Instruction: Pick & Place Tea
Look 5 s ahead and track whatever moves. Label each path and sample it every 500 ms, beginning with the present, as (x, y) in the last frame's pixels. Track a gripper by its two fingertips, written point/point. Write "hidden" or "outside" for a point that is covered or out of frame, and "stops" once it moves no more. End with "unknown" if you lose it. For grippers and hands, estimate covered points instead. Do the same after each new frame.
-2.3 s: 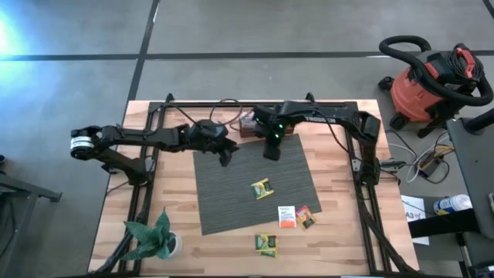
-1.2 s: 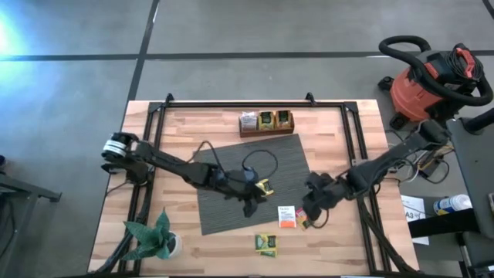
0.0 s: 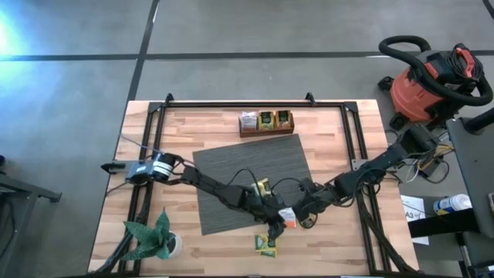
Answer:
white and orange tea packet: (287, 217) (287, 216) (287, 215) (288, 209) (288, 206) (288, 204) (285, 191) (276, 167) (261, 143) (247, 126) (247, 122)
robot's left gripper: (285, 222)/(287, 227) (284, 223)/(286, 228) (284, 219)/(286, 224) (287, 215)/(289, 220) (288, 213)/(290, 218) (288, 212)/(291, 217) (283, 202)/(286, 207) (248, 170)/(253, 173) (226, 139)/(229, 140) (222, 126)/(224, 127) (218, 118)/(220, 119)
robot's right gripper: (294, 210)/(299, 206) (294, 212)/(299, 208) (294, 211)/(298, 208) (292, 206)/(295, 204) (292, 205)/(294, 203) (293, 204)/(293, 204) (290, 191)/(290, 191) (282, 170)/(282, 170) (267, 140)/(267, 140) (247, 124)/(247, 124) (253, 119)/(253, 119)

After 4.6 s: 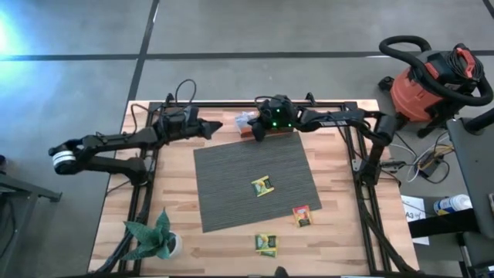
robot's right gripper: (247, 123)/(247, 123) (252, 121)/(252, 121) (252, 119)/(252, 119) (253, 122)/(253, 122) (253, 123)/(253, 122) (254, 122)/(257, 118) (247, 119)/(250, 115) (248, 122)/(249, 119) (251, 121)/(251, 121) (248, 119)/(249, 118) (251, 125)/(251, 125)

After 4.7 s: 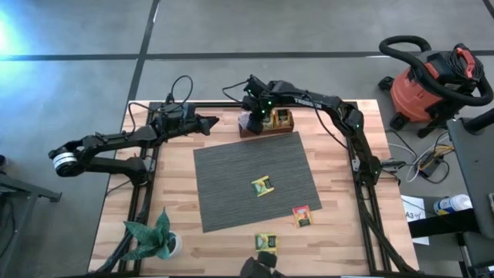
robot's left gripper: (216, 117)/(219, 118) (216, 119)/(218, 120) (216, 119)/(218, 120) (216, 119)/(218, 120) (216, 119)/(219, 120) (225, 137)/(227, 139) (247, 175)/(248, 180) (255, 186)/(256, 191) stops
robot's right gripper: (249, 122)/(249, 122) (252, 124)/(252, 124) (254, 125)/(254, 124) (256, 125)/(258, 120) (276, 136)/(277, 132) (287, 165)/(290, 162) (275, 184)/(279, 182) (269, 189)/(274, 186) (267, 189)/(271, 187) (265, 188)/(268, 187) (267, 181)/(267, 181)

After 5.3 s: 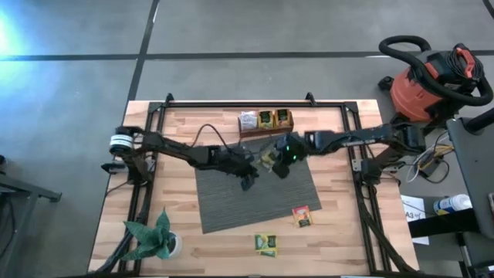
yellow and green tea packet: (269, 158) (267, 122) stops
robot's left gripper: (257, 172)/(259, 176) (256, 155)/(259, 159) (253, 155)/(256, 160) (251, 154)/(254, 159) (251, 154)/(254, 159) (251, 160)/(254, 164) (261, 174)/(263, 179) (257, 206)/(258, 211) (248, 230)/(247, 235) (250, 246)/(249, 252) (256, 254)/(255, 260)
robot's right gripper: (276, 159)/(276, 159) (272, 116)/(272, 116) (269, 116)/(269, 116) (268, 115)/(268, 115) (268, 125)/(267, 121) (284, 139)/(284, 133) (306, 194)/(307, 188) (296, 223)/(297, 218) (274, 241)/(277, 237) (269, 236)/(273, 232) (270, 235)/(273, 230)

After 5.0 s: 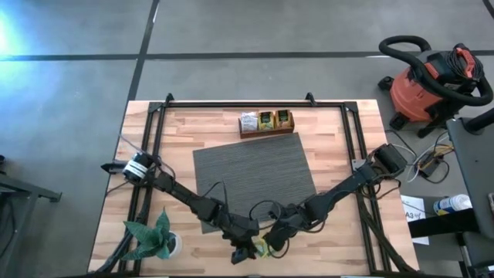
yellow and green tea packet: (267, 248) (268, 247) (268, 246) (268, 245) (268, 243) (268, 241) (269, 239) (272, 237) (274, 236) stops
robot's left gripper: (256, 254)/(255, 260) (263, 258)/(264, 263) (263, 257)/(264, 262) (261, 252)/(263, 257) (261, 241)/(263, 247) (260, 241)/(262, 247) (260, 242)/(262, 248) (262, 242)/(264, 248) (263, 241)/(265, 247) (260, 217)/(263, 223) (242, 199)/(245, 205)
robot's right gripper: (270, 235)/(273, 230) (272, 237)/(274, 233) (269, 239)/(271, 234) (268, 240)/(271, 234) (267, 236)/(270, 230) (266, 228)/(268, 223) (270, 224)/(273, 220) (267, 229)/(269, 225) (267, 226)/(267, 226) (279, 203)/(279, 203) (277, 147)/(277, 147)

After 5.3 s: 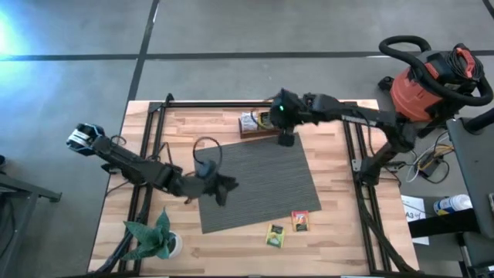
robot's left gripper: (236, 181)/(239, 184) (235, 163)/(238, 166) (234, 163)/(237, 166) (233, 163)/(237, 165) (233, 163)/(237, 165) (237, 174)/(240, 177) (255, 200)/(256, 205) (282, 216)/(282, 222) (297, 221)/(296, 227) (295, 215)/(295, 221) (294, 212)/(294, 217)
robot's right gripper: (275, 123)/(275, 123) (272, 118)/(272, 118) (270, 121)/(270, 121) (266, 123)/(266, 123) (266, 122)/(265, 118) (277, 129)/(278, 124) (299, 187)/(302, 183) (309, 219)/(313, 216) (313, 234)/(316, 231) (308, 237)/(311, 235) (307, 230)/(311, 228)

